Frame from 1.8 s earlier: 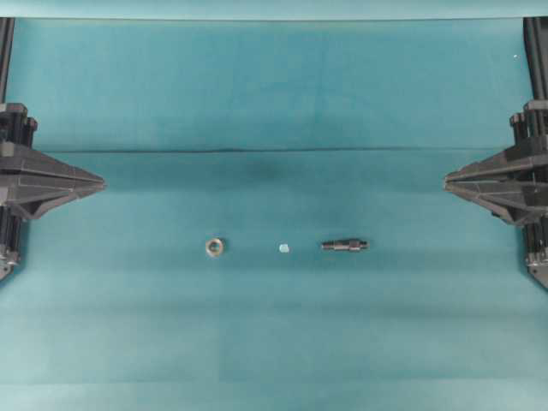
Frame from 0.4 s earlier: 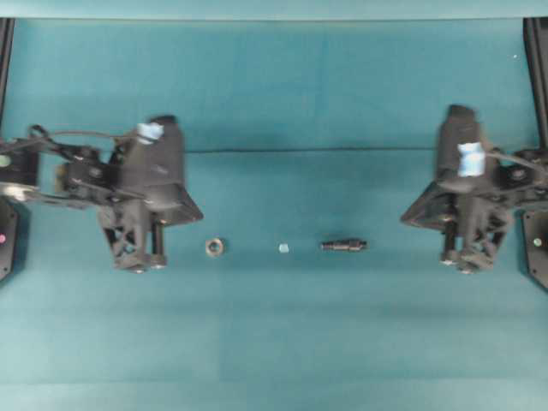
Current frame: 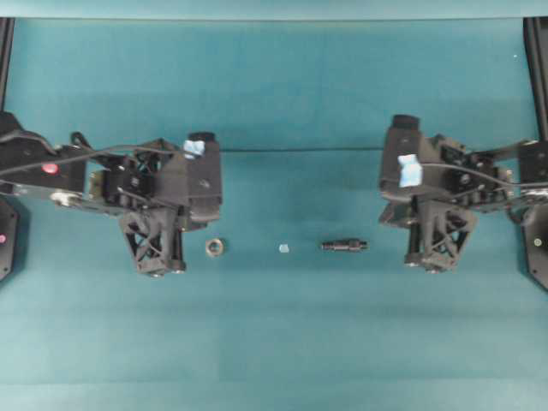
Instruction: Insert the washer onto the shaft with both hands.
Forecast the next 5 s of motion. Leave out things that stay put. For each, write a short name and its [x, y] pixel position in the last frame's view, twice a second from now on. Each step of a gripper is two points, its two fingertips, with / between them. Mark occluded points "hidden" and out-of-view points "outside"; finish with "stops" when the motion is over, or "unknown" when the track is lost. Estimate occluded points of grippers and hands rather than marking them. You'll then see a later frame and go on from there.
robot's left gripper: [212, 223]/[212, 224] [214, 226]/[214, 227] [216, 231]/[216, 232] [221, 244]/[221, 245] [222, 241]/[222, 248] [222, 222]/[223, 268] [221, 223]/[222, 269] [220, 227]/[221, 271] [223, 225]/[224, 268] stops
robot's right gripper: [382, 218]/[382, 218] [371, 227]/[371, 227] [365, 232]/[365, 232] [358, 232]/[358, 232] [356, 235]/[356, 231] [363, 263]/[359, 209] [356, 264]/[352, 212] [350, 267]/[346, 215] [351, 267]/[347, 217] [355, 269]/[350, 218] [356, 269]/[351, 219]

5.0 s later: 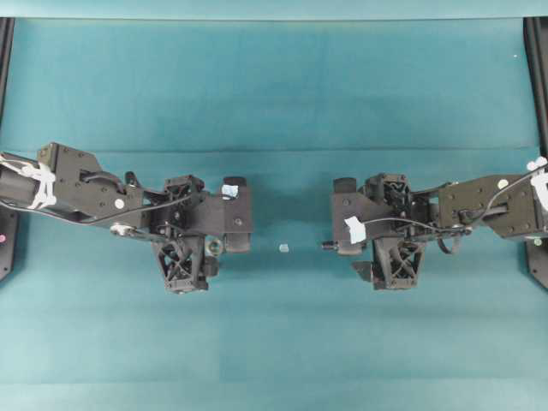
silver metal washer: [214, 247] [215, 247] [215, 247] [215, 248] [216, 249] [216, 249] hidden [217, 238] [226, 232] [240, 228] [251, 228]
dark metal shaft: [344, 246] [344, 246] [344, 245] [345, 243] [345, 240] [347, 239] [351, 239] [344, 231] [338, 223] [332, 227] [314, 231]
robot's left gripper: [223, 225]/[224, 268] [222, 226]/[224, 268] [223, 237]/[224, 257] [223, 240]/[223, 259] [224, 241]/[224, 260] [224, 241]/[224, 260] [227, 235]/[227, 255] [220, 227]/[219, 248] [232, 221]/[232, 243] [245, 215]/[246, 237] [253, 217]/[254, 237]
robot's right gripper: [356, 269]/[351, 219] [356, 266]/[352, 222] [356, 252]/[355, 240] [356, 249]/[355, 243] [356, 241]/[355, 235] [358, 240]/[357, 234] [361, 238]/[361, 232] [357, 234]/[356, 228] [350, 227]/[350, 221] [347, 230]/[347, 224] [327, 238]/[327, 232]

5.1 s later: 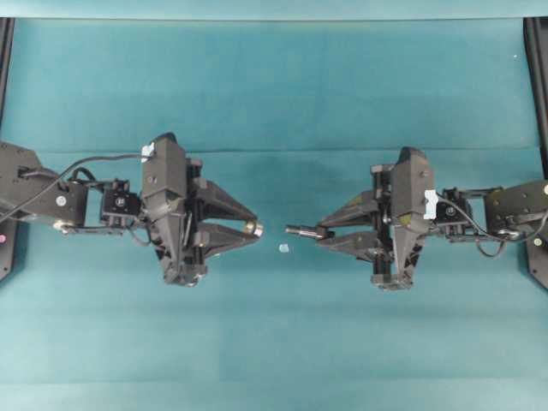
silver metal washer: [253, 228] [261, 221] [266, 219] [271, 221] [274, 222] [277, 223] [284, 227] [290, 232] [293, 235] stops
dark metal shaft: [309, 232] [305, 230] [300, 229] [295, 228] [293, 227] [292, 226] [293, 229] [293, 233] stops
robot's left gripper: [255, 216]/[256, 236] [263, 205]/[265, 225] [270, 208]/[272, 227] [271, 209]/[272, 228] [272, 209]/[274, 229] [272, 209]/[274, 229] [279, 209]/[281, 229] [288, 226]/[290, 246] [292, 228]/[294, 249] [296, 227]/[298, 247] [297, 222]/[299, 242]
robot's right gripper: [323, 237]/[323, 231] [317, 235]/[317, 229] [314, 236]/[314, 231] [311, 235]/[311, 229] [310, 234]/[310, 228] [308, 234]/[308, 228] [304, 234]/[304, 228] [304, 240]/[304, 234] stops

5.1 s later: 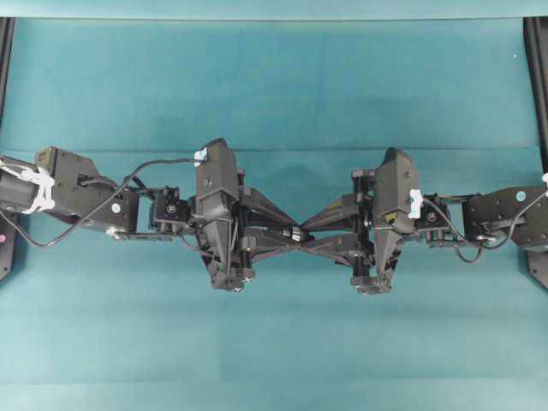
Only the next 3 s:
silver metal washer: [296, 234] [295, 233] [293, 233] [294, 235] [296, 235] [298, 243] [299, 246]
dark metal shaft: [289, 233] [289, 232] [289, 232] [290, 234] [292, 234] [295, 243] [295, 246]
robot's left gripper: [297, 222]/[300, 241] [296, 211]/[301, 247] [293, 199]/[300, 245] [277, 205]/[283, 250] [252, 219]/[251, 270] [240, 218]/[239, 268] [239, 218]/[238, 268]
robot's right gripper: [300, 239]/[300, 233] [300, 238]/[300, 232] [300, 238]/[300, 233] [303, 238]/[303, 233] [304, 239]/[304, 233] [307, 246]/[307, 241] [308, 250]/[308, 244]

